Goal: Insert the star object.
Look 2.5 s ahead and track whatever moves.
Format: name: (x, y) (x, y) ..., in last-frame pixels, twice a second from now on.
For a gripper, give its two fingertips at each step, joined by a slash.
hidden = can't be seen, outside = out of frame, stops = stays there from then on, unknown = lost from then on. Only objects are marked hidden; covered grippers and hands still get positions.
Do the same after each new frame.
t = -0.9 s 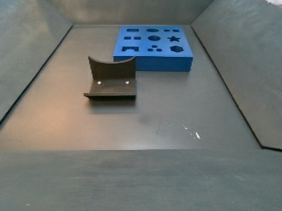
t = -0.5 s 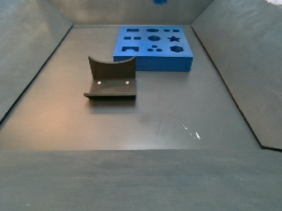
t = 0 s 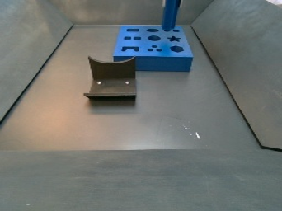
blue star peg: (171, 13) (173, 21) (175, 23) (176, 24) (179, 27) (174, 32)
robot gripper: (163, 7)/(181, 7) (166, 16)/(182, 17) (168, 19)/(185, 19) (169, 20)/(186, 20) (172, 25)/(188, 24) (167, 31)/(182, 29)

